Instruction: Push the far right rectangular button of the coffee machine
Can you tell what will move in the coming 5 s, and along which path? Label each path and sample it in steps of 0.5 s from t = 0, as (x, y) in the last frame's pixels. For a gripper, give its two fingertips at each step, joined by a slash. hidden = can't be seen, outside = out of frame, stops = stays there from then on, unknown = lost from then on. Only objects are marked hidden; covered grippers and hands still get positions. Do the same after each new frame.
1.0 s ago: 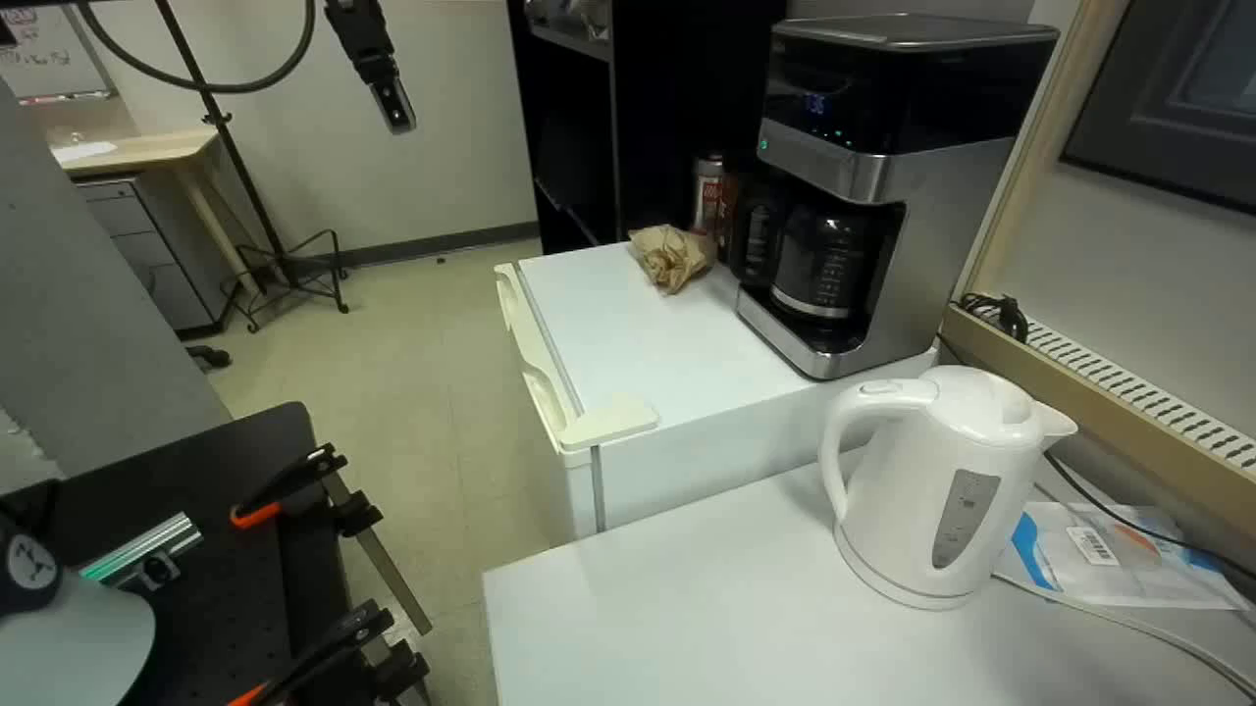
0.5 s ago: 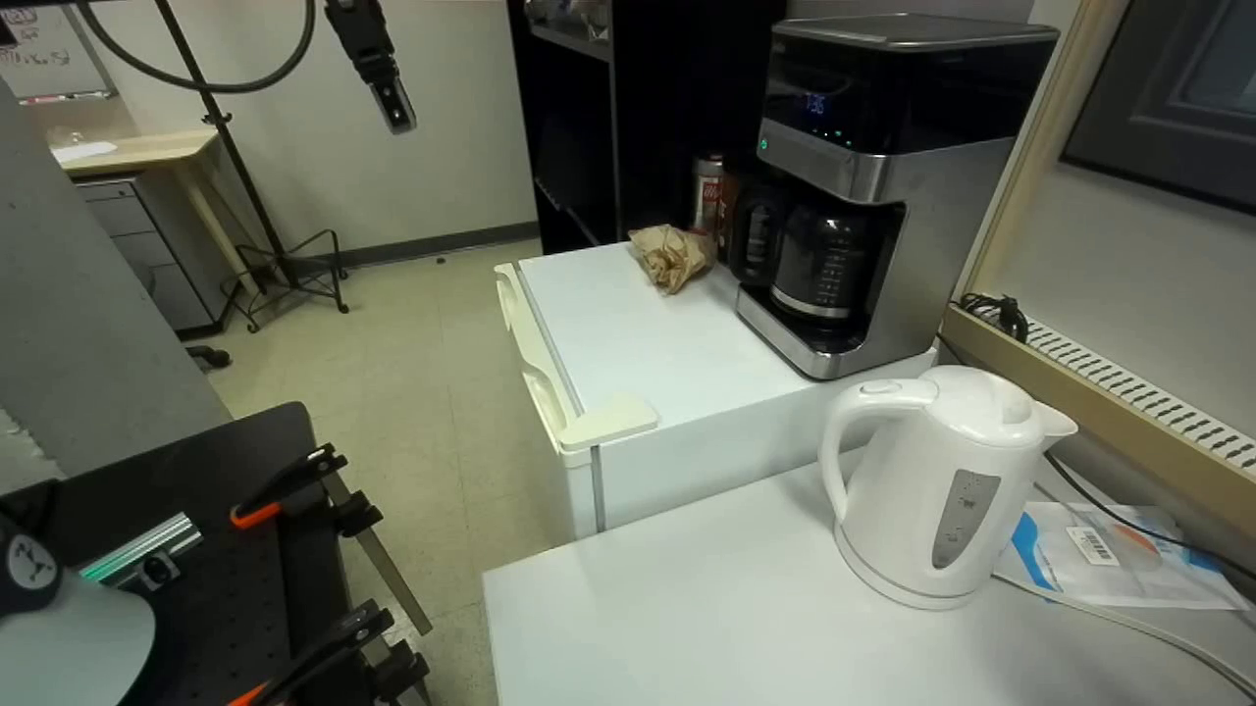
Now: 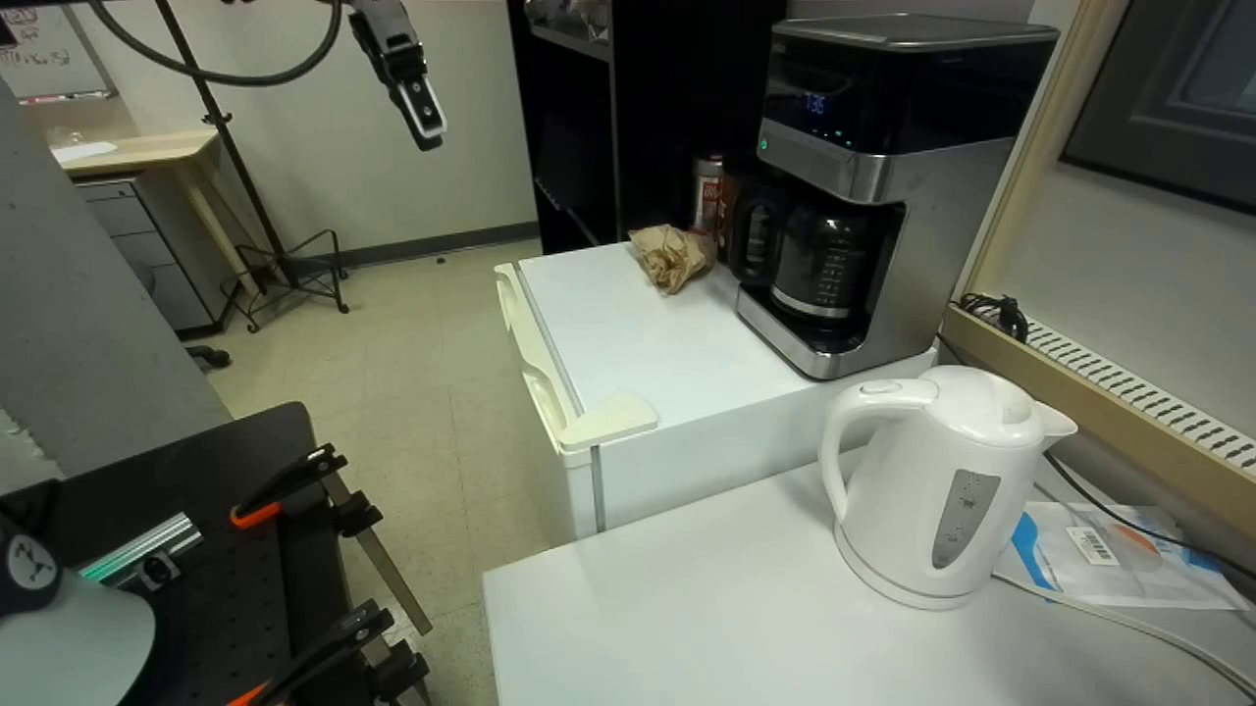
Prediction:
black robot gripper: (436, 135)/(428, 147) (524, 150)/(507, 175) (622, 141)/(599, 157) (707, 125)/(690, 133) (773, 126)/(760, 129) (813, 143)/(801, 142) (835, 154)/(824, 152) (841, 162)/(830, 159) (824, 162)/(814, 159) (768, 149)/(758, 147) (712, 135)/(704, 135)

